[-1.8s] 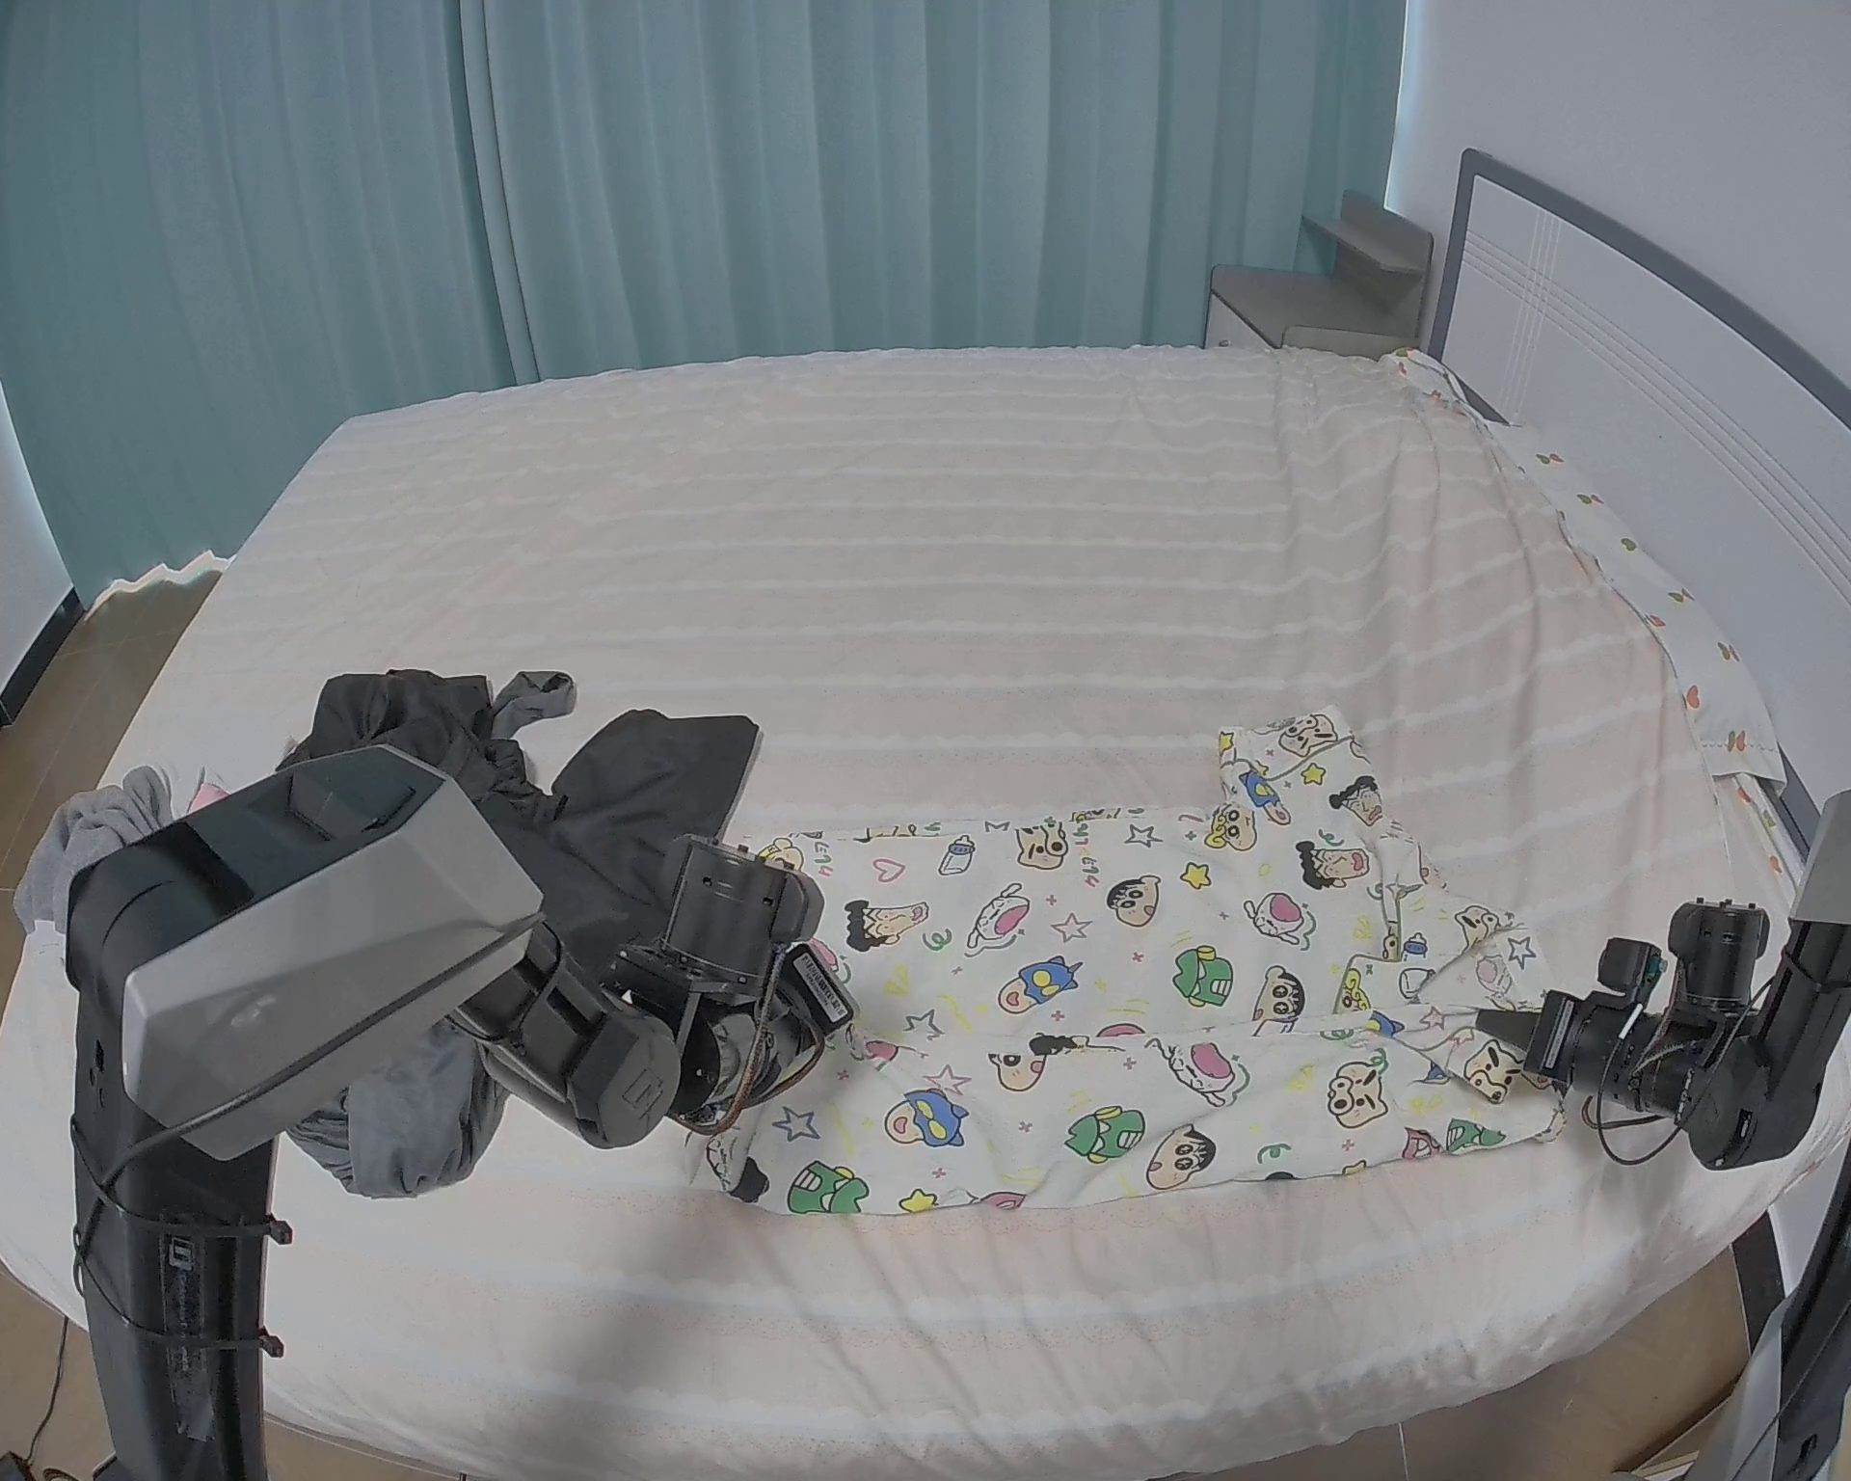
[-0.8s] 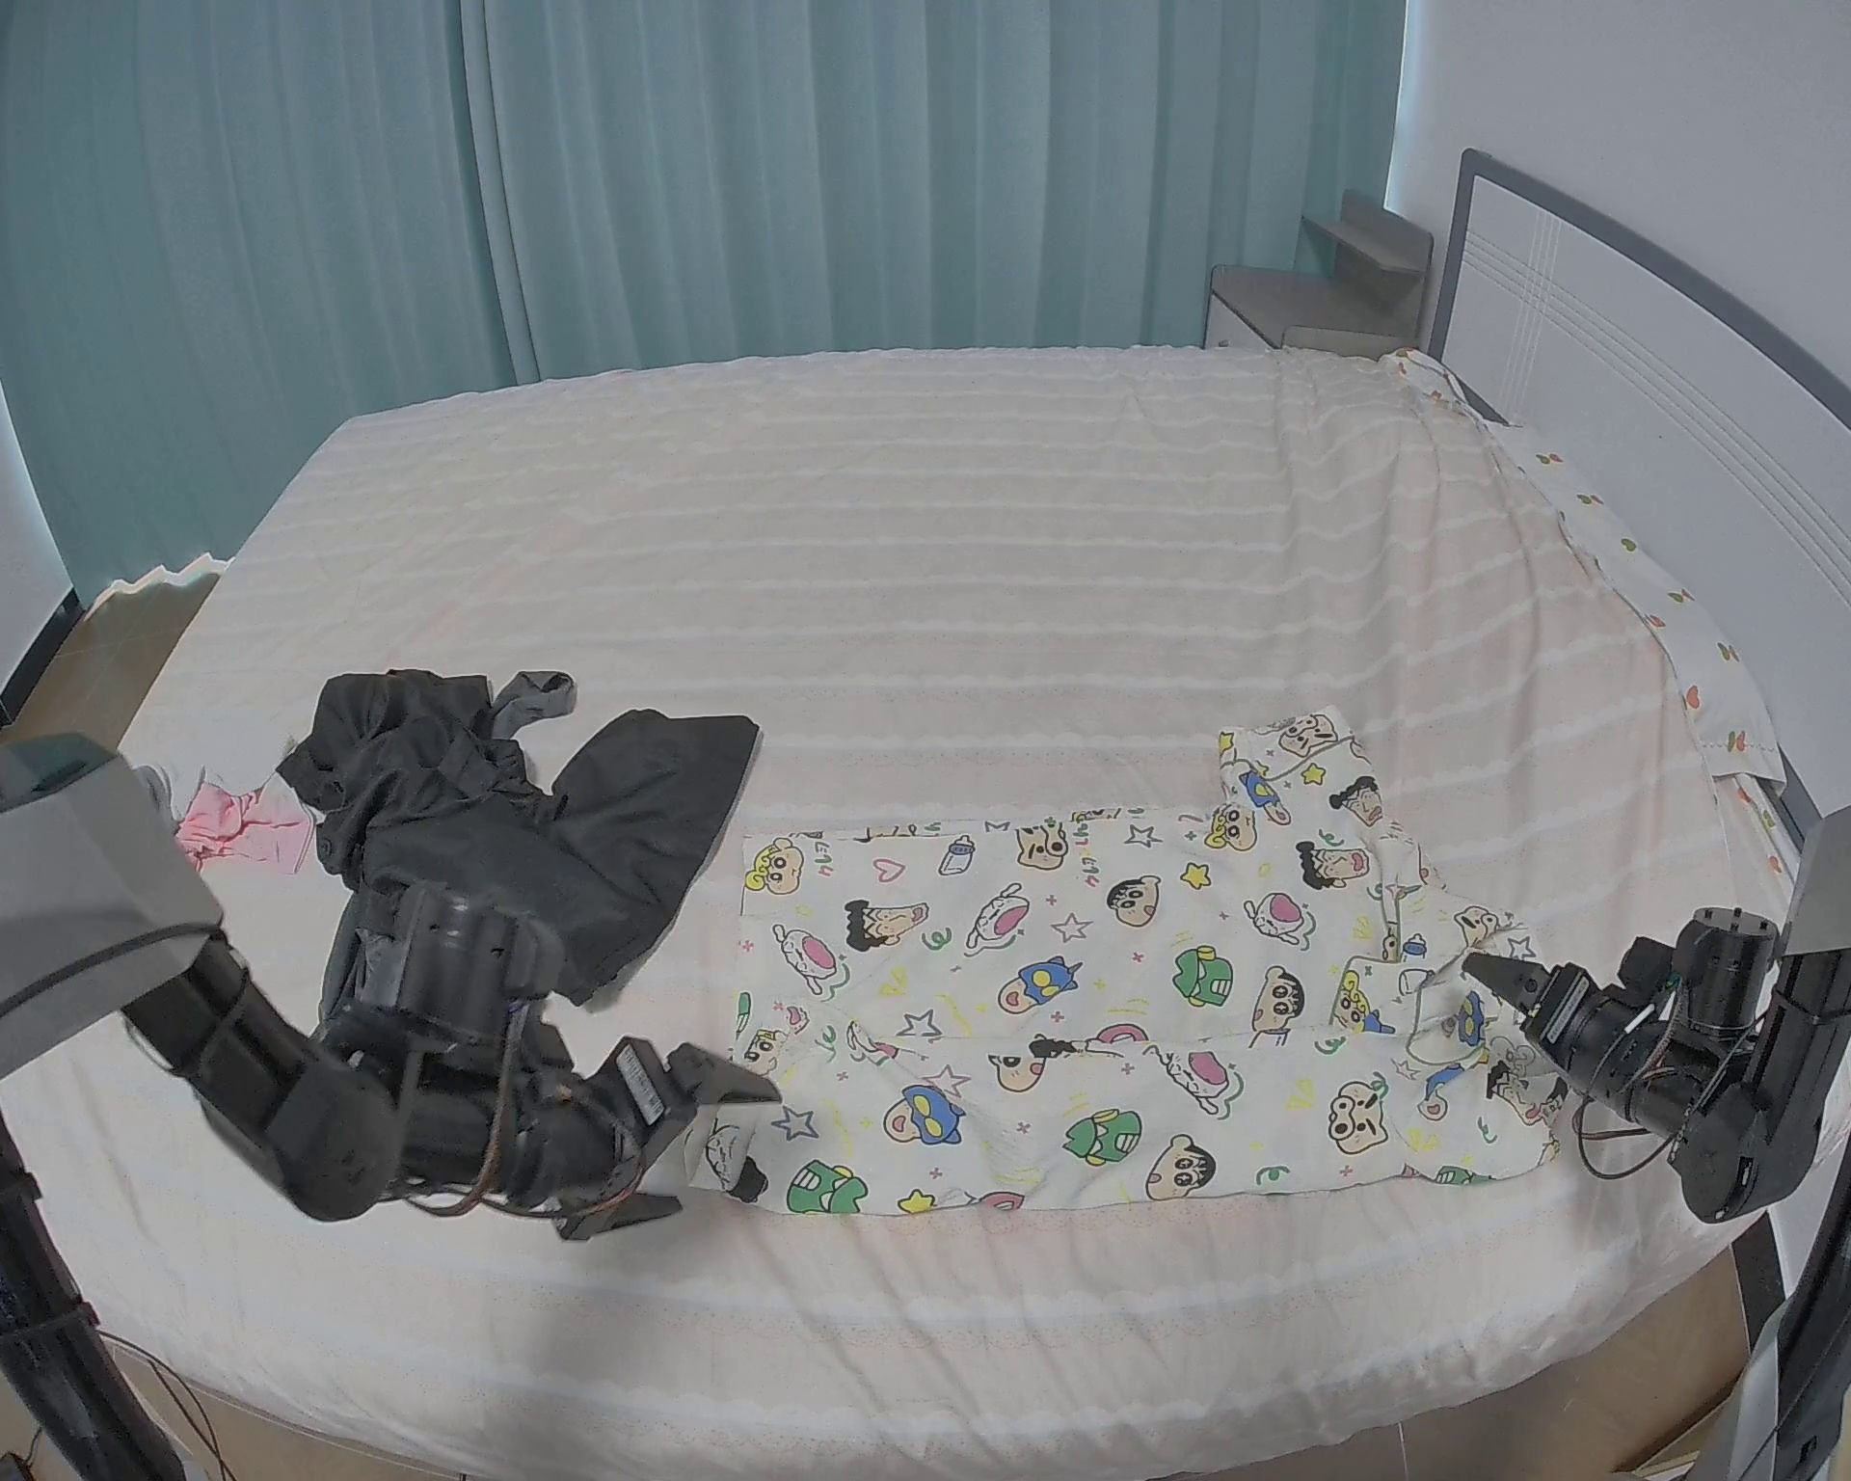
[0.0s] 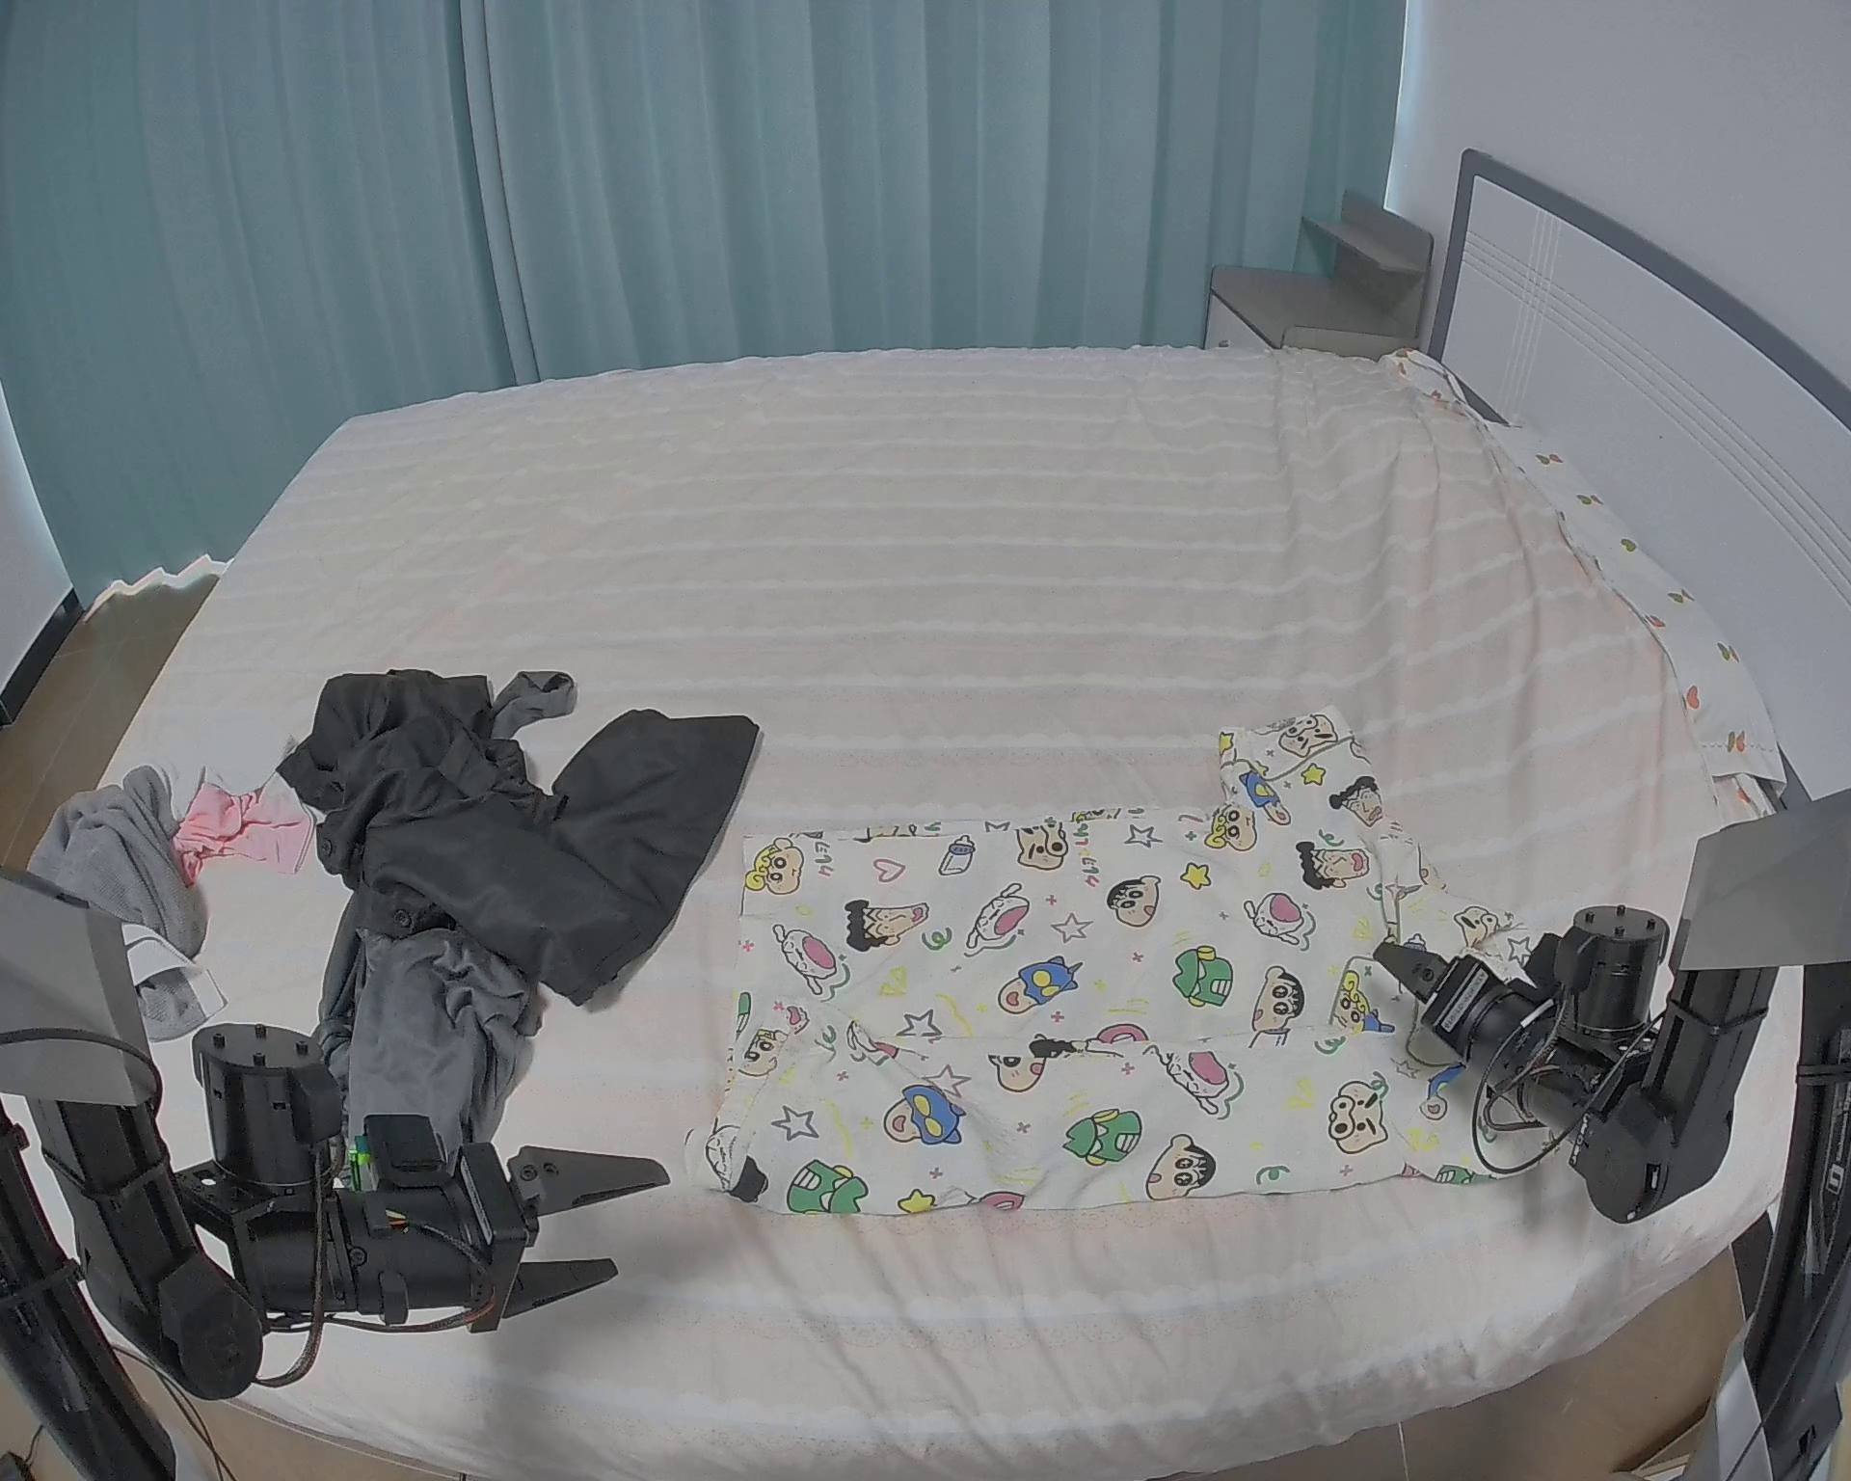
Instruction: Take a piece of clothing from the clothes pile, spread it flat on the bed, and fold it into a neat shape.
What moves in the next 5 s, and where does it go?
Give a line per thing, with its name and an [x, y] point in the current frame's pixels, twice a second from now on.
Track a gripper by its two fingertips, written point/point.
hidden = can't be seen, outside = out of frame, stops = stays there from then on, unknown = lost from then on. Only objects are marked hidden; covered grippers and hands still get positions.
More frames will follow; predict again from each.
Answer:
robot's left gripper: [609, 1261]/[653, 1171] [610, 1271]/[655, 1181] [611, 1273]/[657, 1183] [611, 1273]/[656, 1183] [612, 1275]/[658, 1185] [611, 1275]/[661, 1187] [618, 1284]/[675, 1201] stops
robot's right gripper: [1386, 938]/[1453, 1001] [1384, 944]/[1453, 995] [1412, 973]/[1416, 975] [1391, 934]/[1395, 936] [1364, 885]/[1383, 897] [1358, 844]/[1440, 902] [1350, 911]/[1435, 948] [1268, 909]/[1357, 934] [1268, 870]/[1356, 902] [1423, 903]/[1494, 930] [1459, 985]/[1516, 996]

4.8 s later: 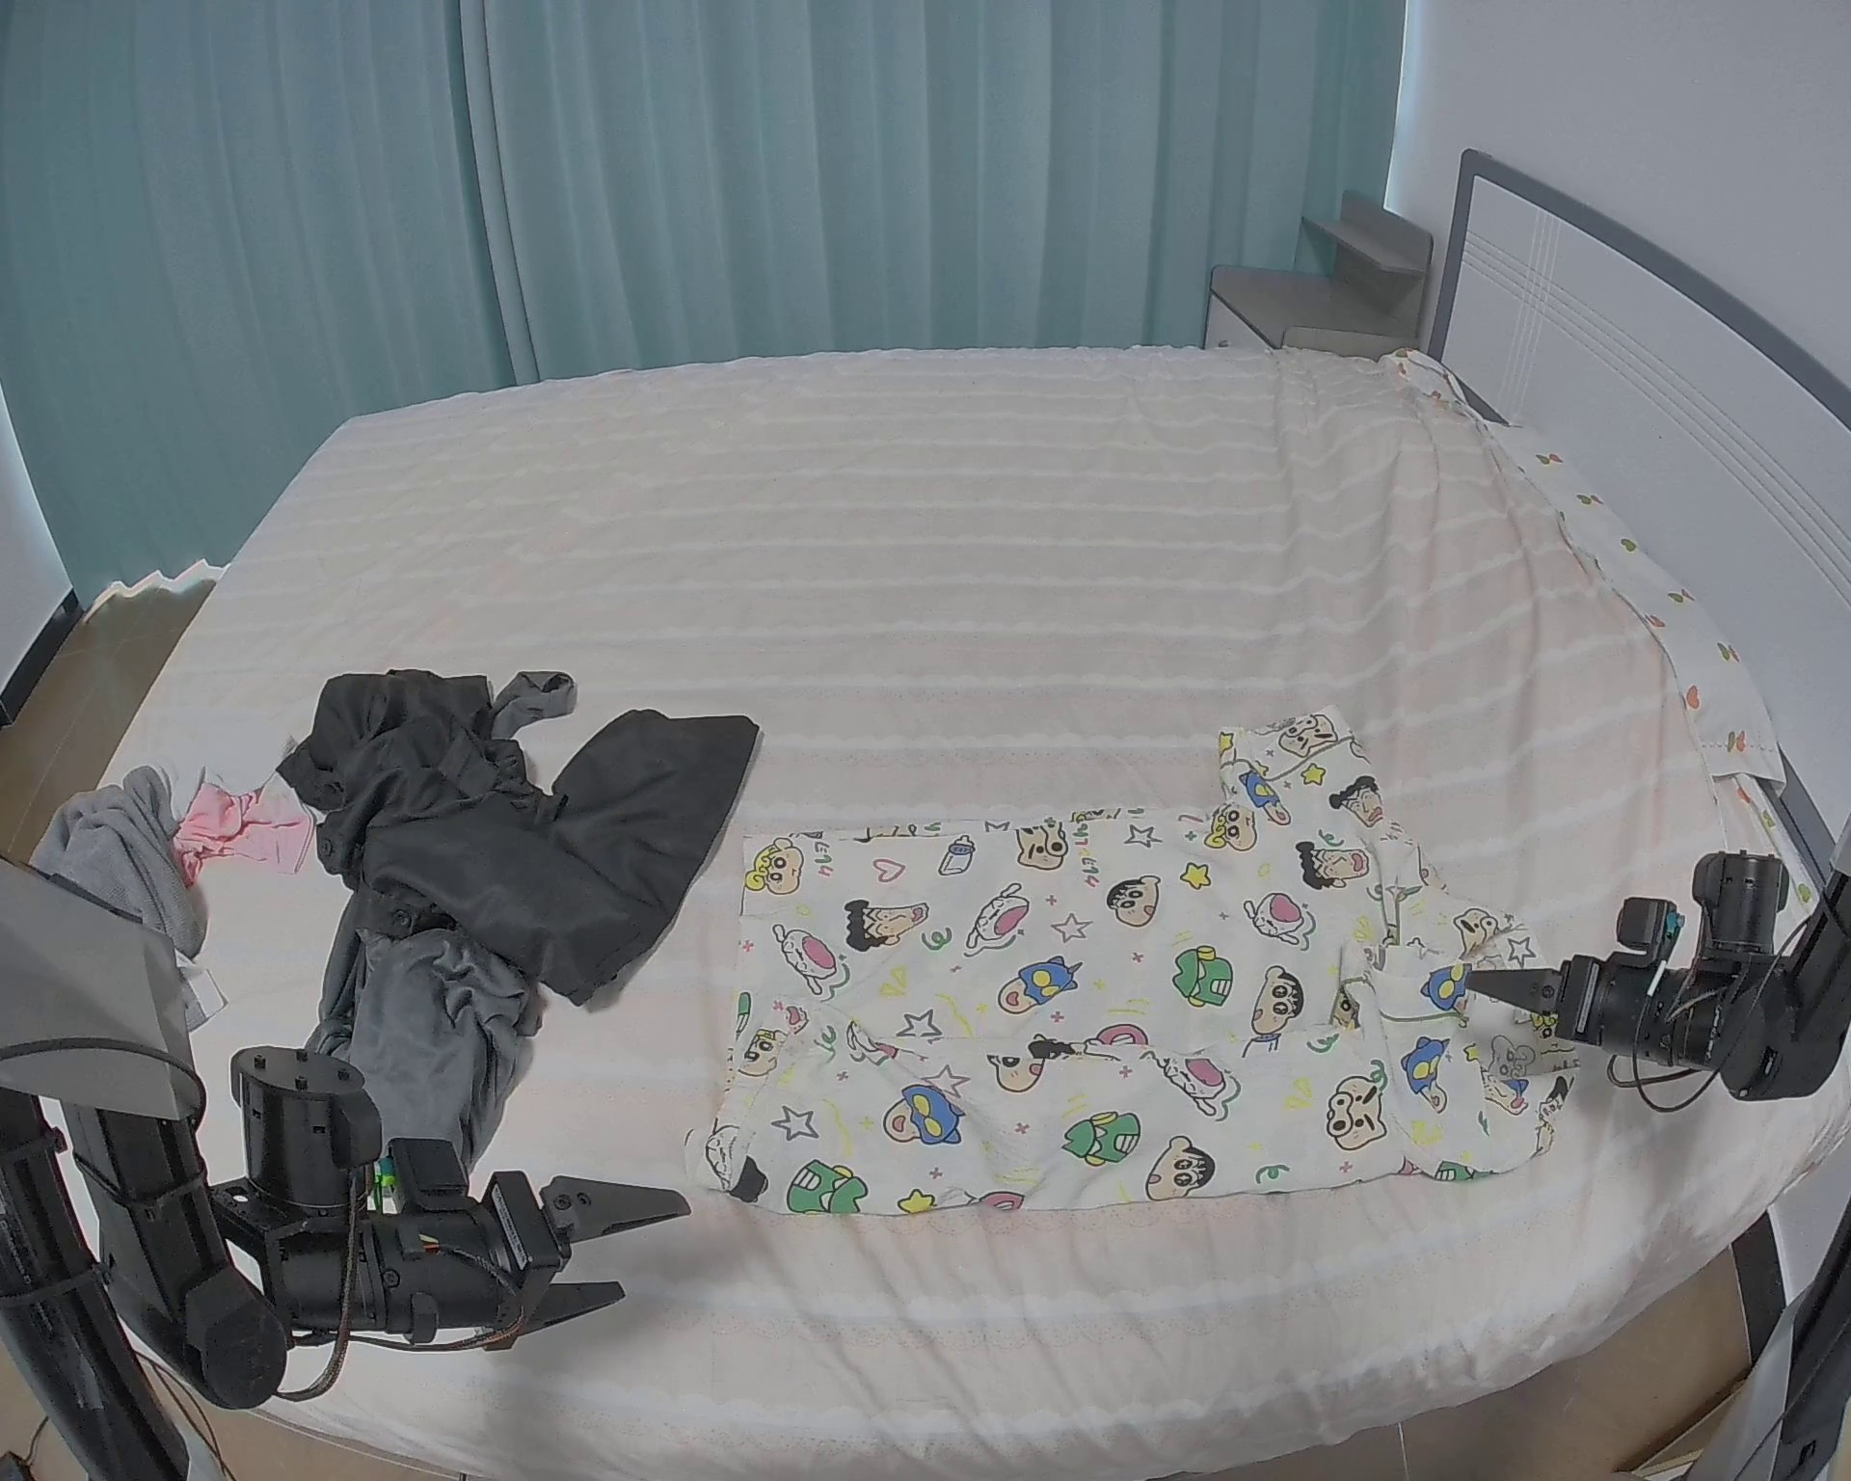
white cartoon-print shirt: [1122, 998] [1122, 998] [1122, 998] [1122, 998] [1122, 998] [1122, 1000] [1124, 997] [1125, 995] [1127, 1011] [1133, 1051] [1095, 1062]
robot's left gripper: [618, 1285]/[675, 1202] [618, 1285]/[675, 1202] [618, 1286]/[676, 1203] [618, 1285]/[676, 1202] [618, 1285]/[676, 1202] [618, 1285]/[676, 1203] [618, 1286]/[679, 1205] [640, 1245]/[724, 1168] [661, 1243]/[743, 1163] [665, 1252]/[748, 1170] [680, 1263]/[766, 1185]
robot's right gripper: [1467, 969]/[1526, 983] [1442, 982]/[1495, 992] [1415, 988]/[1461, 994] [1442, 979]/[1444, 979] [1458, 956]/[1460, 955] [1461, 999]/[1464, 998] [1477, 923]/[1480, 922] [1484, 916]/[1487, 915] [1483, 927]/[1486, 926] stops

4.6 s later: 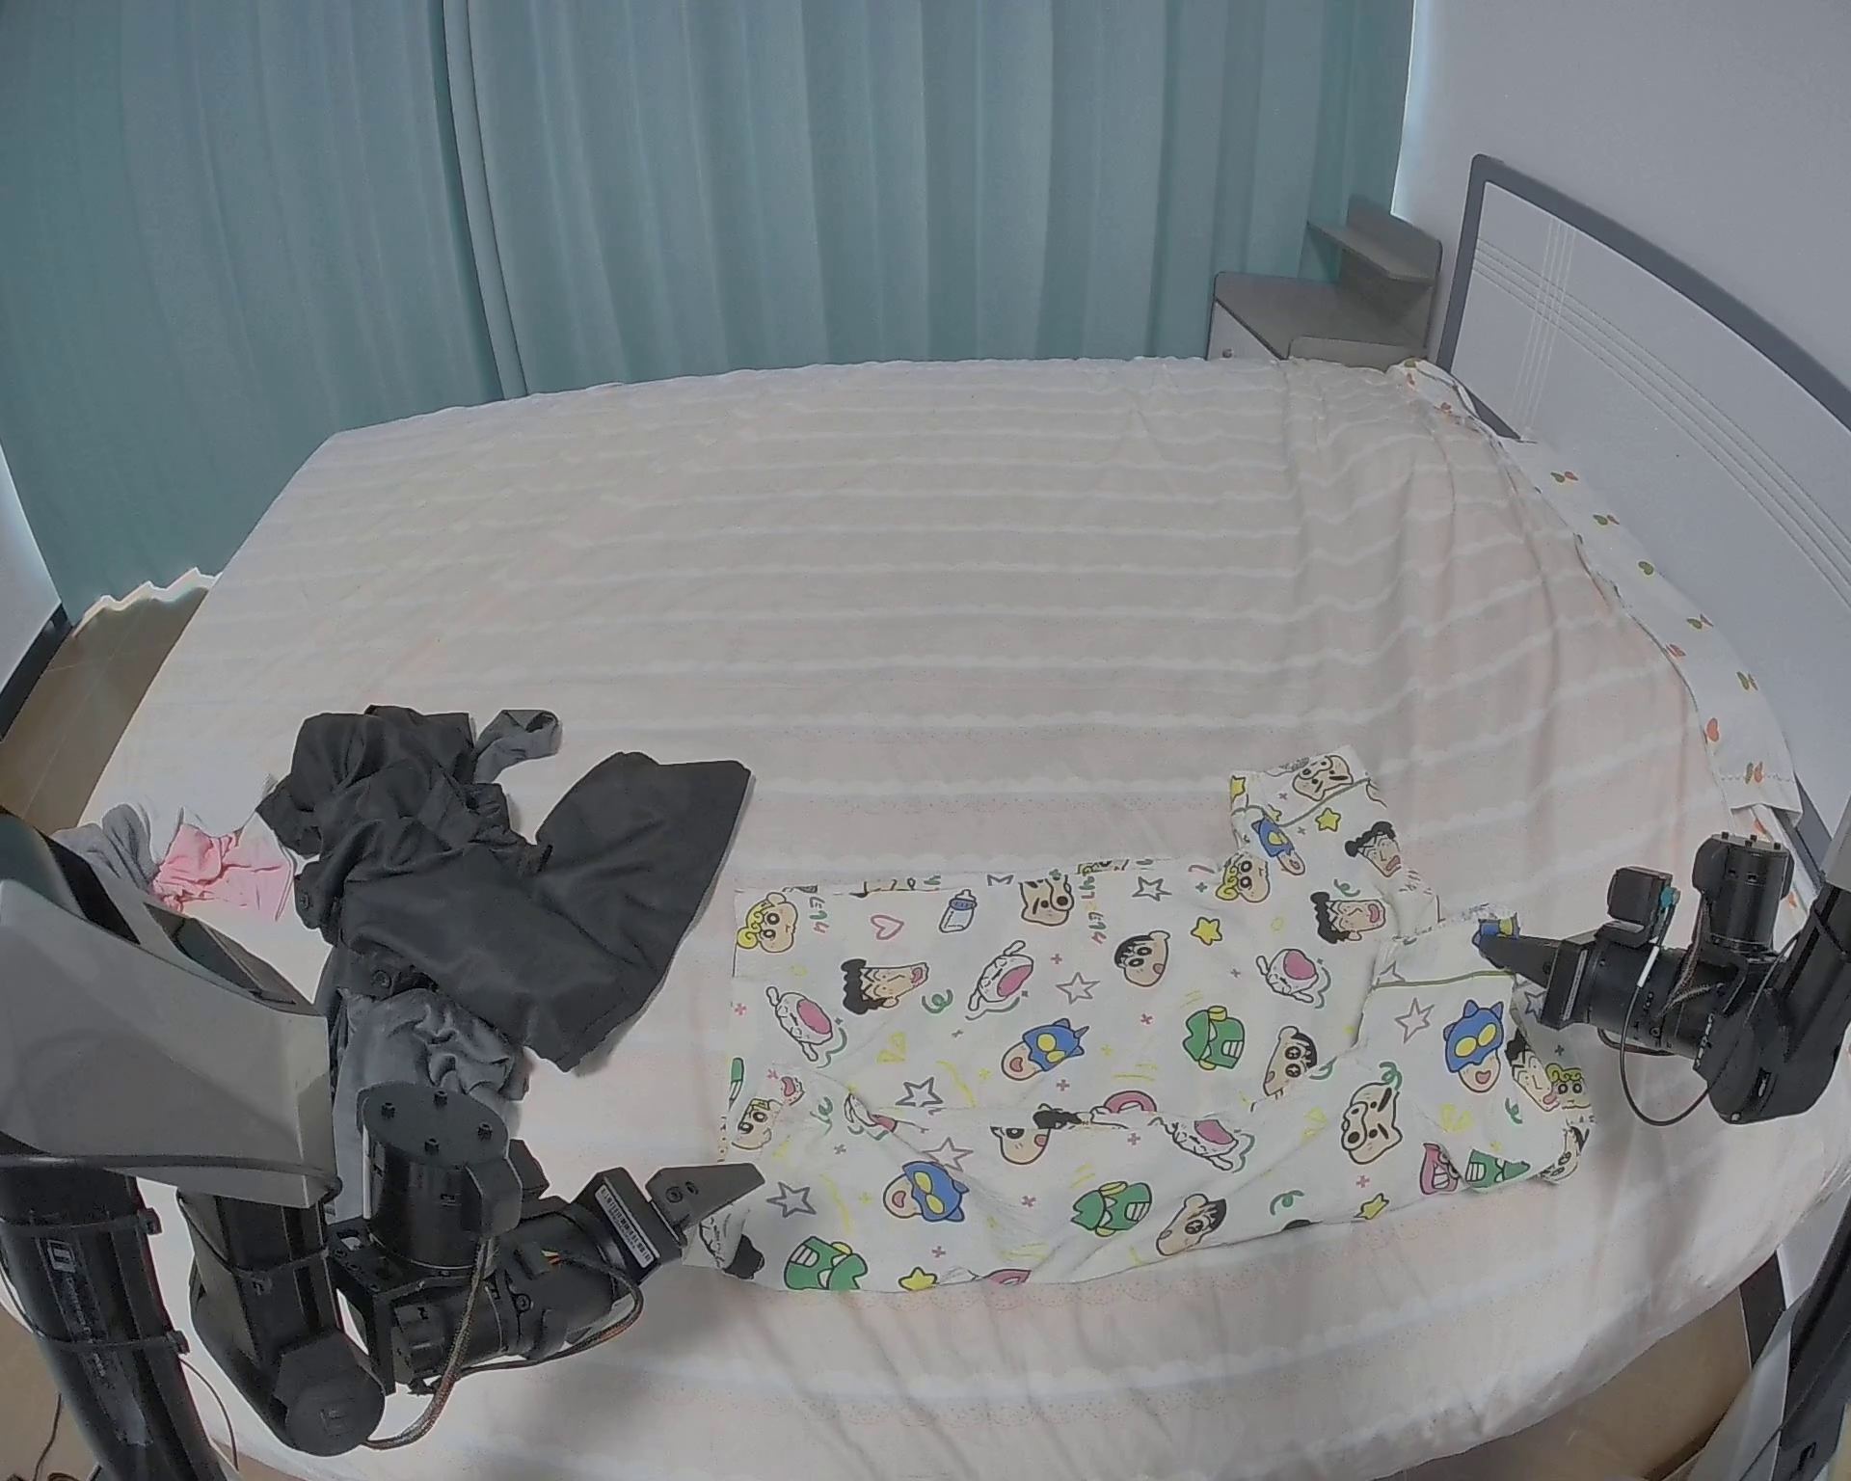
white cartoon-print shirt: [1134, 1059] [1086, 1062] [1037, 1066] [1018, 1071] [1018, 1073] [1018, 1073] [1018, 1073] [1018, 1078] stops
robot's left gripper: [667, 1253]/[750, 1172] [680, 1259]/[767, 1183] [668, 1224]/[773, 1165] [600, 1104]/[718, 1049] [599, 1084]/[726, 1054] [612, 1129]/[737, 1119] [659, 1160]/[729, 1157] [661, 1202]/[667, 1202] [633, 1211]/[638, 1211] [615, 1237]/[620, 1237] [611, 1231]/[616, 1230]
robot's right gripper: [1483, 929]/[1486, 929] [1480, 945]/[1483, 945] [1421, 980]/[1424, 978] [1396, 1016]/[1419, 1006] [1418, 1011]/[1486, 1005] [1465, 1046]/[1530, 1057] [1467, 1054]/[1531, 1067] [1465, 1063]/[1529, 1076] [1457, 1080]/[1520, 1091] [1441, 1099]/[1504, 1108] [1329, 1122]/[1390, 1126]

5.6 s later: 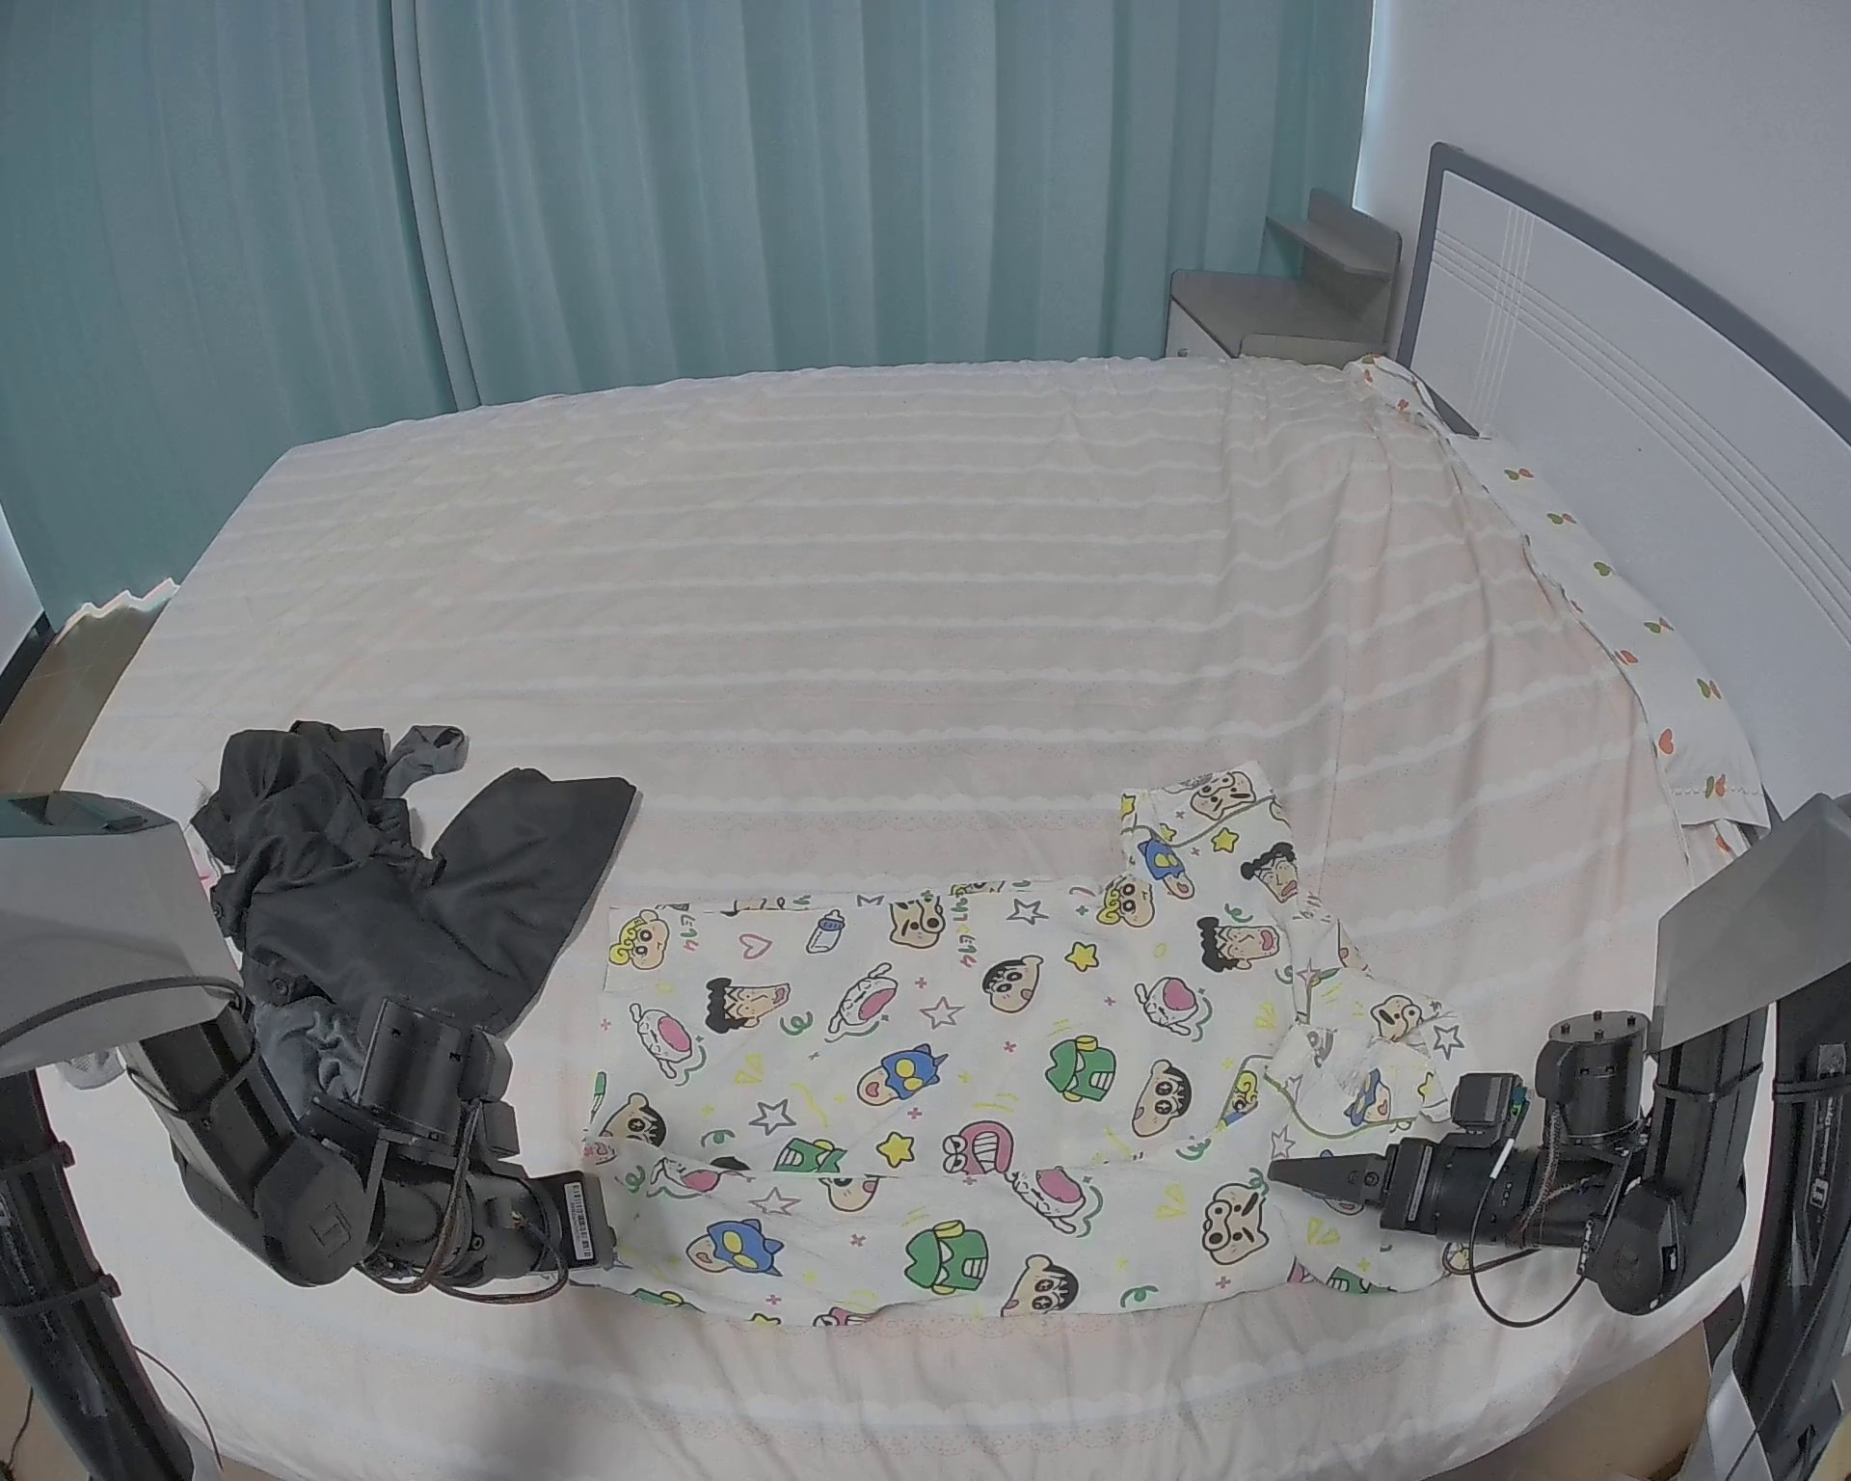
robot's left gripper: [604, 1233]/[609, 1232] [585, 1241]/[590, 1240] [555, 1263]/[618, 1252] [522, 1185]/[636, 1155] [497, 1199]/[605, 1166] [548, 1187]/[657, 1154] [584, 1207]/[696, 1175] [579, 1217]/[690, 1185] [623, 1212]/[643, 1206] [601, 1219]/[606, 1217] [565, 1197]/[569, 1195]

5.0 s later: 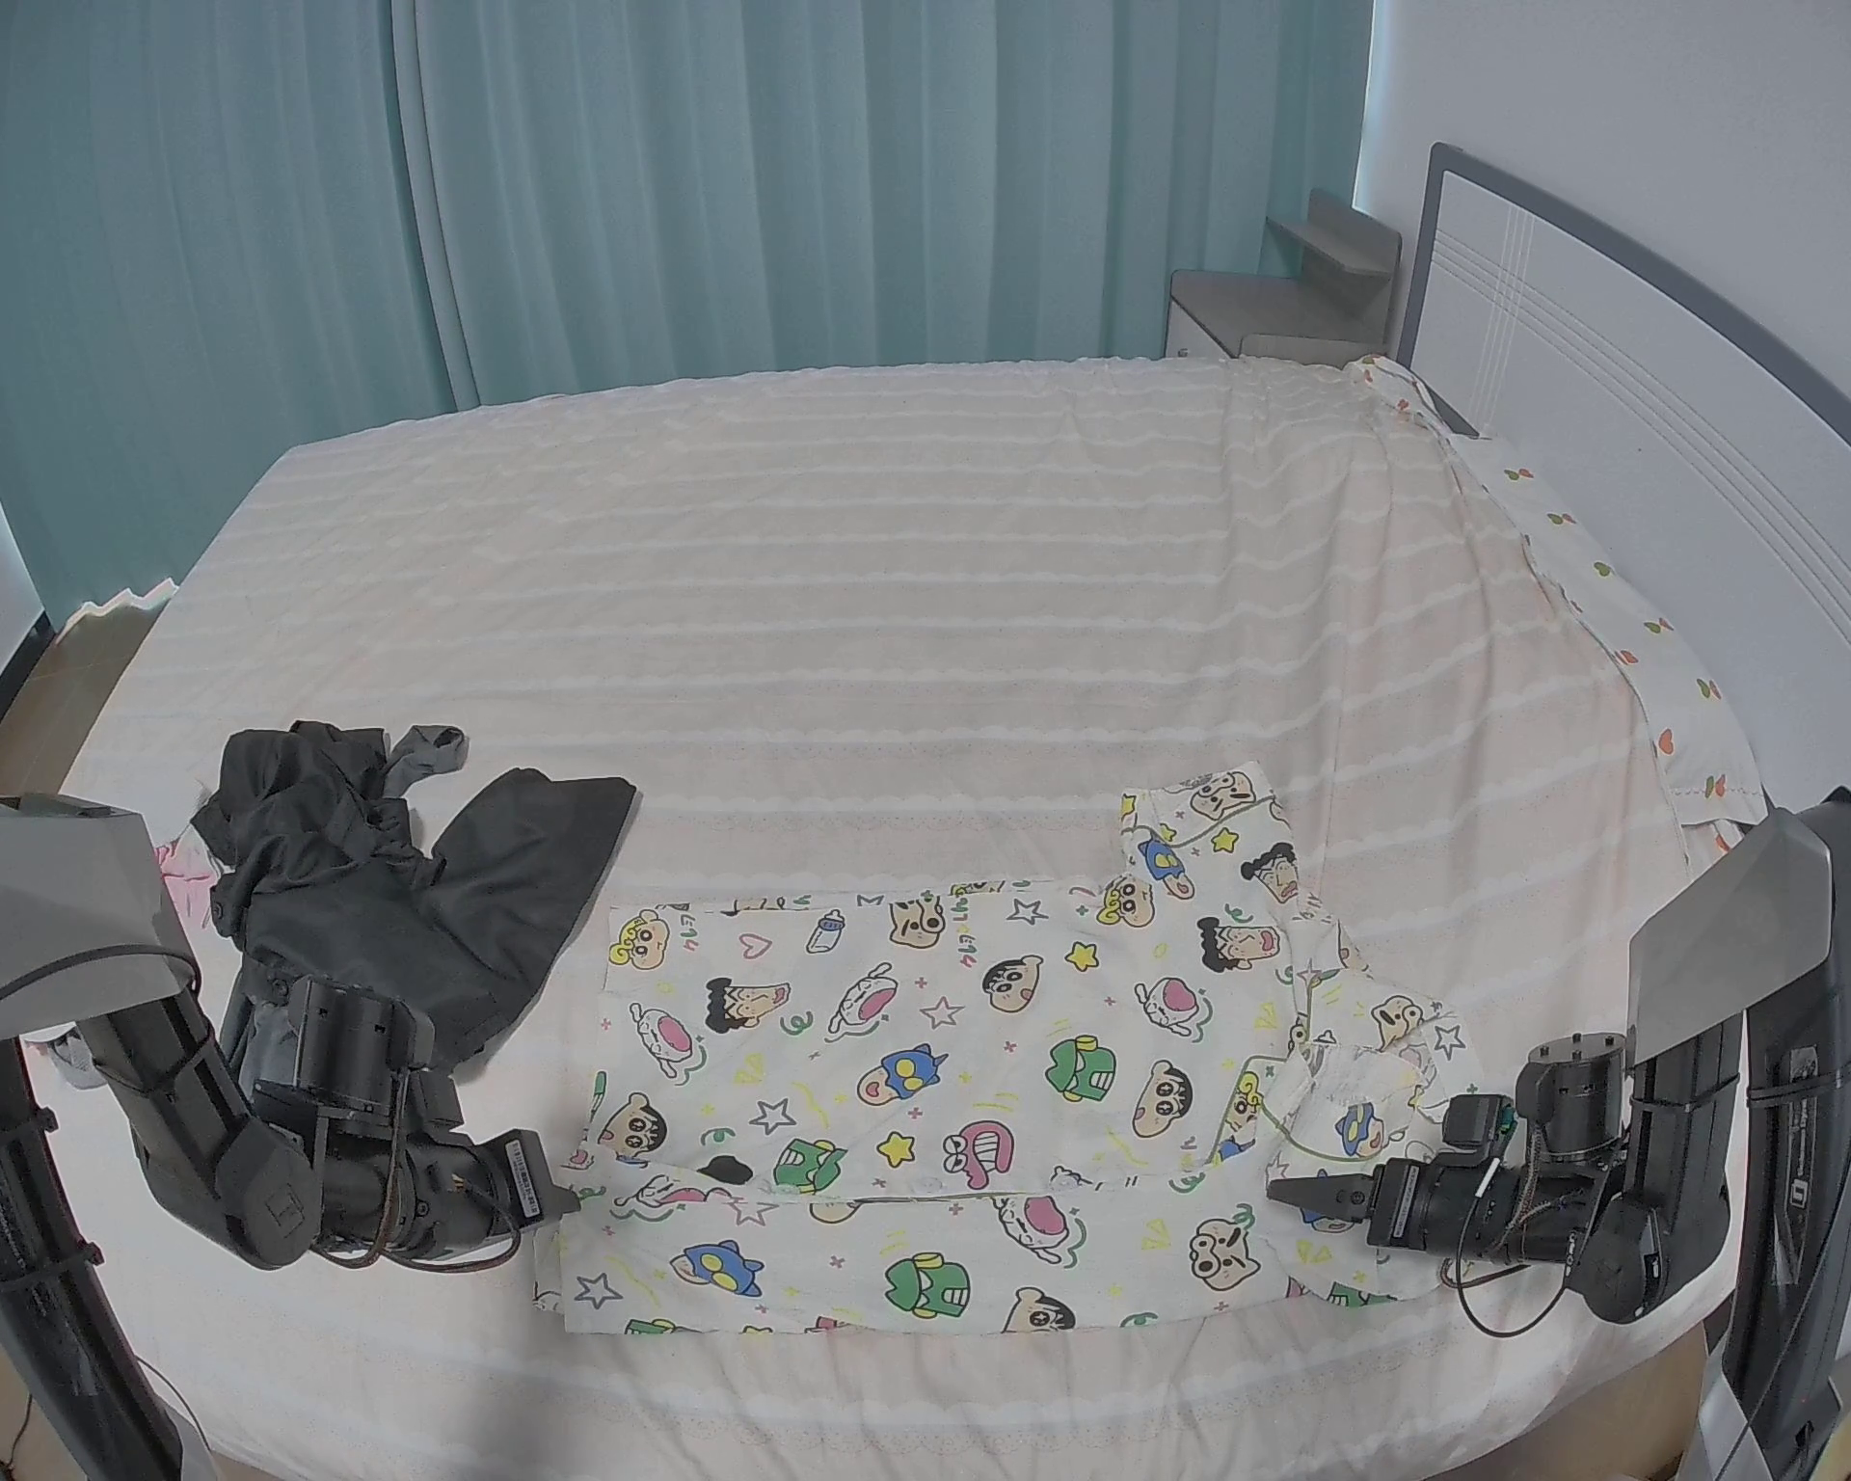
robot's left gripper: [565, 1197]/[569, 1195] [541, 1198]/[546, 1197] [529, 1187]/[534, 1186] [556, 1259]/[621, 1190] [530, 1288]/[579, 1237] [531, 1303]/[582, 1257] [532, 1306]/[584, 1261] stops
robot's right gripper: [1275, 1179]/[1350, 1193] [1276, 1179]/[1352, 1193] [1278, 1180]/[1354, 1195] [1310, 1135]/[1389, 1144] [1348, 1062]/[1440, 1055] [1318, 1085]/[1408, 1071] [1299, 1091]/[1380, 1076] [1342, 1077]/[1349, 1076] [1357, 1067]/[1361, 1065] [1353, 1166]/[1355, 1163] [1341, 1237]/[1344, 1234]

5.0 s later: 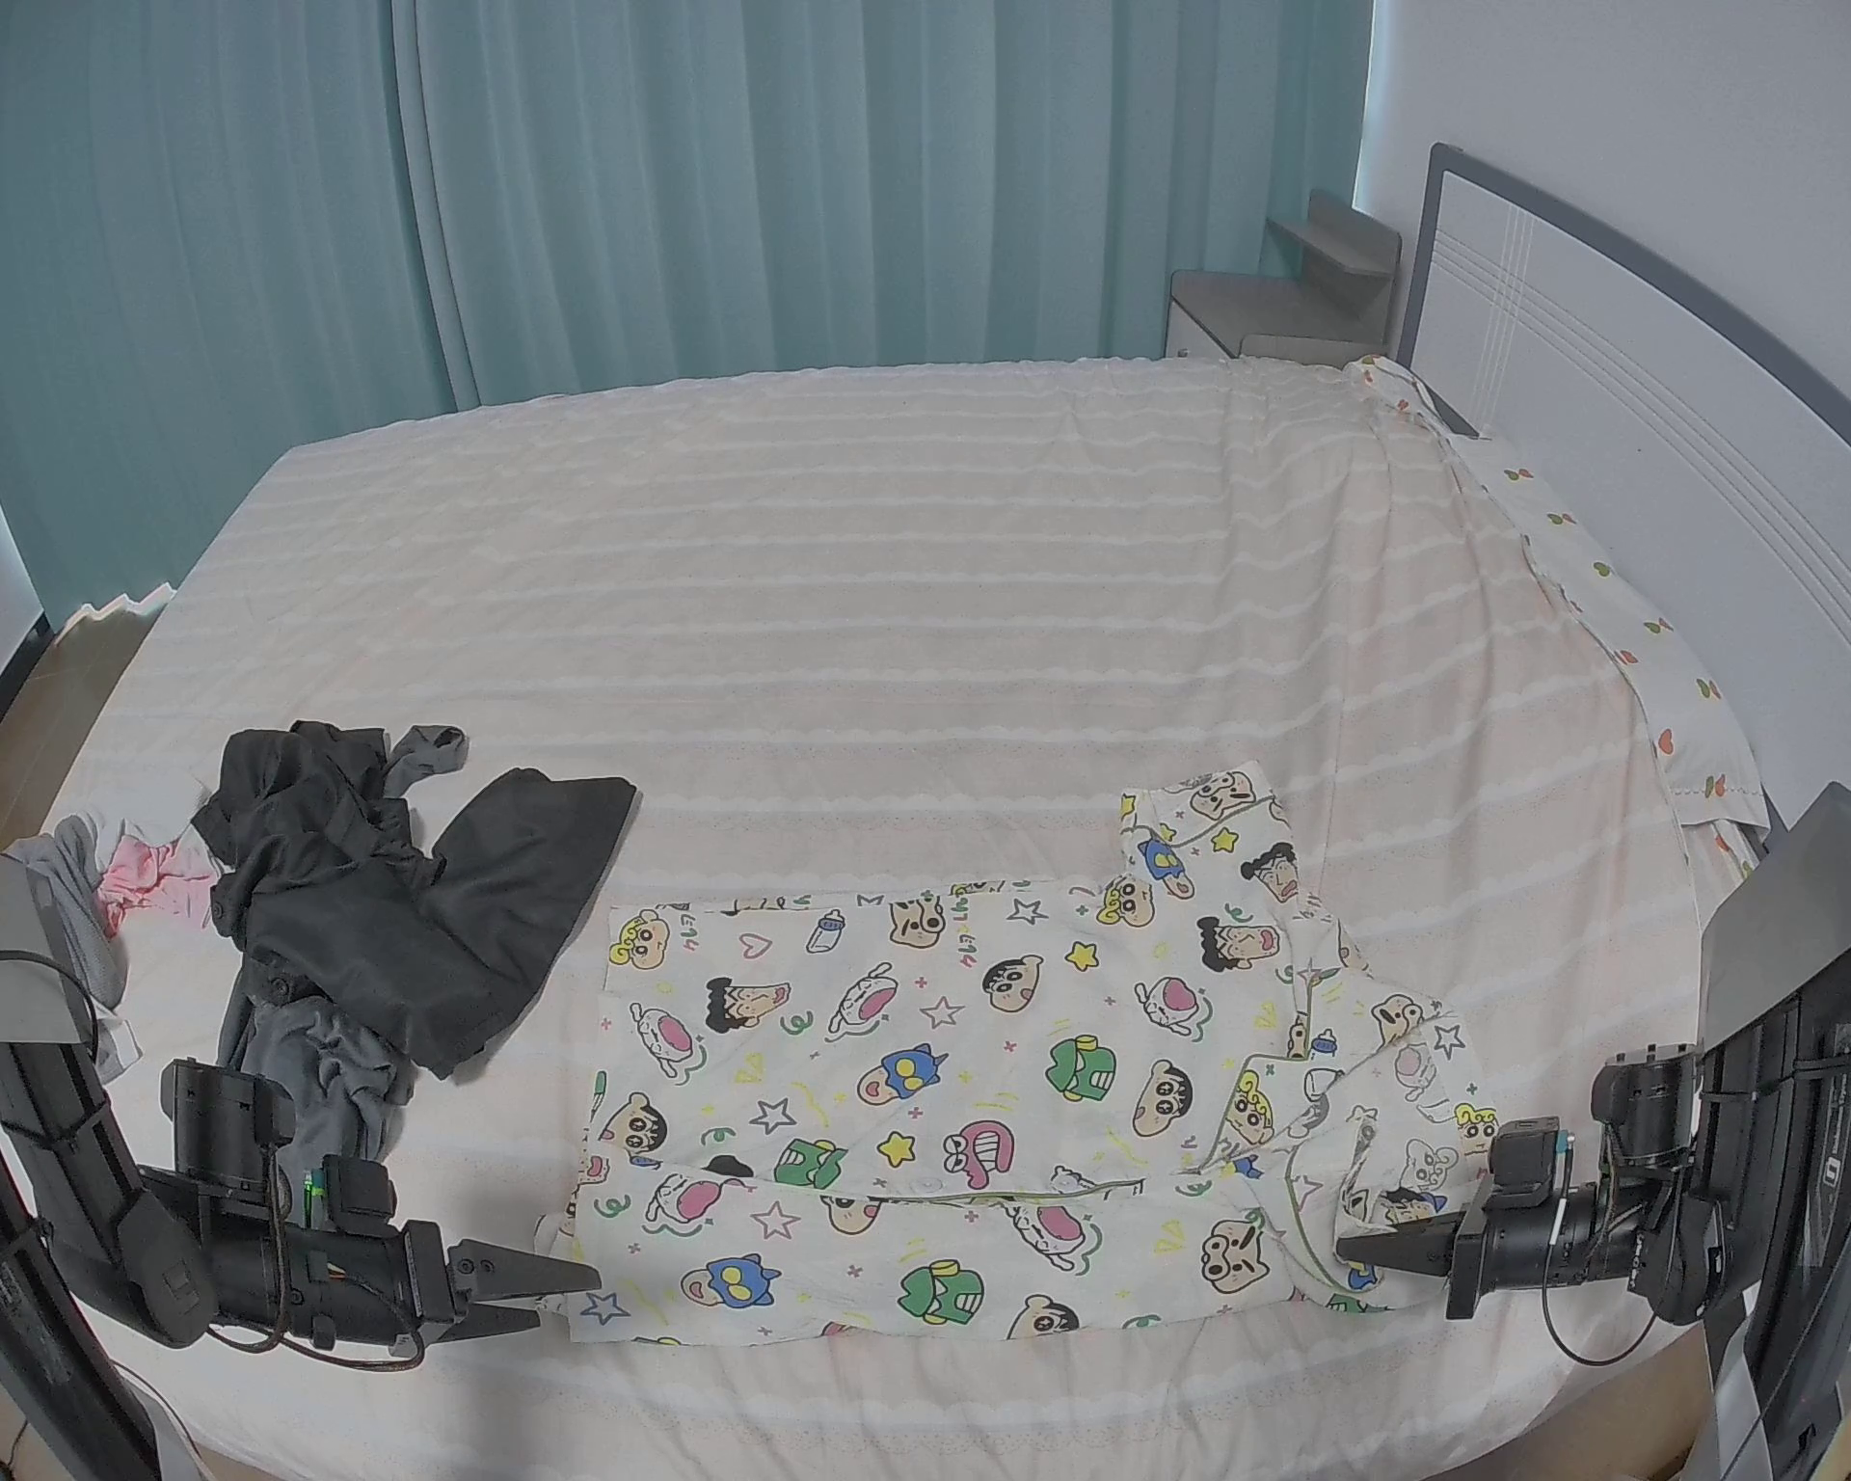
robot's right gripper: [1341, 1237]/[1344, 1234] [1344, 1277]/[1346, 1275] [1325, 1309]/[1381, 1266] [1337, 1250]/[1398, 1195] [1257, 1207]/[1315, 1160] [1291, 1239]/[1348, 1177] [1288, 1257]/[1343, 1187] [1343, 1230]/[1397, 1167] [1312, 1127]/[1378, 1103] [1256, 1136]/[1326, 1111] [1186, 1221]/[1257, 1167]

